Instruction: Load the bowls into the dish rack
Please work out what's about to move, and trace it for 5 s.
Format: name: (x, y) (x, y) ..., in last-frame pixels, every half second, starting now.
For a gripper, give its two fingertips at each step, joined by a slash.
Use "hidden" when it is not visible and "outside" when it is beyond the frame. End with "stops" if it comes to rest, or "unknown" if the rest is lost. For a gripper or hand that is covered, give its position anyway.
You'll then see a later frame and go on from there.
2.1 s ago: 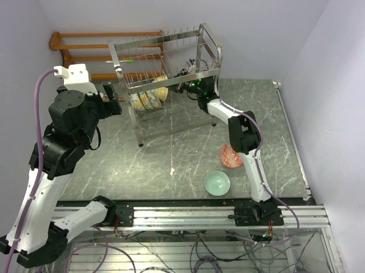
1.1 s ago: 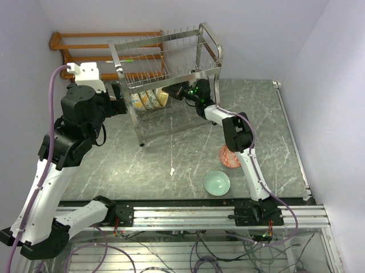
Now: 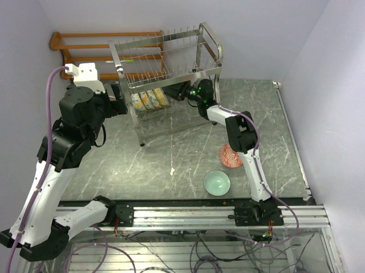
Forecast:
blue zigzag bowl with red interior: (232, 156) (232, 156) (232, 156) (232, 156) (232, 156) (232, 156) (232, 156) (225, 153) (189, 141) (157, 128) (157, 118)
robot's left gripper: (96, 97)/(122, 95) (96, 99)/(122, 96) (89, 105)/(115, 103) (85, 114)/(112, 114) (88, 117)/(114, 117) (89, 118)/(115, 118) (90, 119)/(116, 118) (88, 119)/(113, 118) (82, 118)/(108, 117) (78, 115)/(105, 112) (82, 110)/(109, 107)
robot's right gripper: (163, 88)/(165, 92) (161, 91)/(162, 95) (145, 127)/(146, 130) (178, 140)/(185, 142) (205, 154)/(219, 158) (215, 153)/(226, 155) (217, 153)/(222, 154) (217, 153)/(218, 153) (169, 142)/(170, 142) (151, 122)/(152, 122) (154, 112)/(154, 113)

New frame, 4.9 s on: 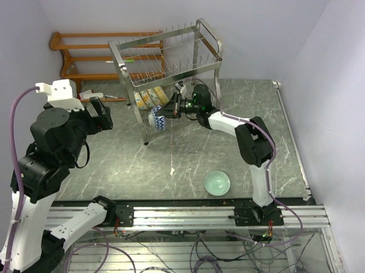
blue zigzag bowl with red interior: (158, 118) (154, 118) (152, 118) (151, 118) (148, 118) stops
pale green bowl: (217, 183) (217, 183) (217, 183) (217, 183) (217, 183) (217, 183) (217, 183) (217, 183) (217, 183) (206, 169) (185, 135)
robot's left gripper: (82, 111)/(108, 108) (82, 110)/(109, 106) (83, 110)/(110, 105) (84, 108)/(110, 104) (84, 109)/(110, 105) (82, 110)/(109, 106) (87, 113)/(113, 111) (90, 118)/(115, 117) (89, 122)/(114, 121) (86, 121)/(112, 120) (80, 120)/(107, 118)
robot's right gripper: (155, 114)/(156, 114) (152, 114)/(152, 114) (151, 112)/(151, 113) (152, 114)/(153, 116) (155, 113)/(155, 117) (161, 114)/(163, 117) (171, 142)/(178, 143) (195, 179)/(205, 179) (201, 184)/(209, 183) (198, 173)/(199, 173) (178, 128)/(179, 128)

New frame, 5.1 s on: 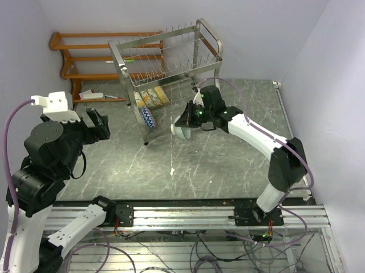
pale green bowl: (181, 128) (169, 113) (166, 108) (163, 108) (161, 111) (160, 113) stops
robot's left gripper: (80, 119)/(106, 116) (80, 112)/(107, 108) (85, 106)/(112, 103) (86, 105)/(113, 102) (87, 105)/(113, 102) (86, 106)/(113, 102) (85, 106)/(111, 102) (88, 109)/(114, 106) (100, 122)/(124, 120) (105, 128)/(129, 127) (105, 129)/(128, 128)
robot's right gripper: (175, 125)/(176, 125) (169, 109)/(170, 110) (168, 101)/(168, 101) (166, 102)/(166, 102) (163, 107)/(163, 108) (161, 107)/(162, 110) (161, 105)/(162, 109) (165, 106)/(167, 110) (167, 136)/(174, 137) (192, 142)/(211, 143) (207, 136)/(228, 136)

